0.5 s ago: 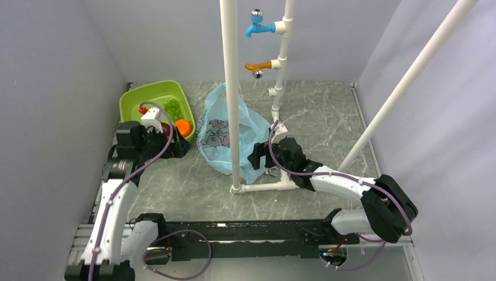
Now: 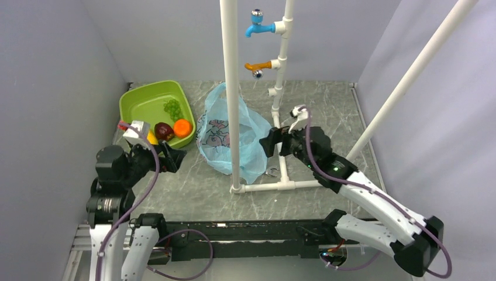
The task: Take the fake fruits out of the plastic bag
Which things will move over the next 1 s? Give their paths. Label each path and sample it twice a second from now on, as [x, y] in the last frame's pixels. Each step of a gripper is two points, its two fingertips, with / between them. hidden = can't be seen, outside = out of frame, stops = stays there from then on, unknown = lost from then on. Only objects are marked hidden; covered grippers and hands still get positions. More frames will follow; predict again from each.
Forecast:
robot's left gripper: [164, 146]/[185, 150] [143, 146]/[169, 153] [130, 147]/[158, 154]
robot's right gripper: [261, 139]/[282, 133] [309, 139]/[332, 129] [334, 143]/[358, 136]

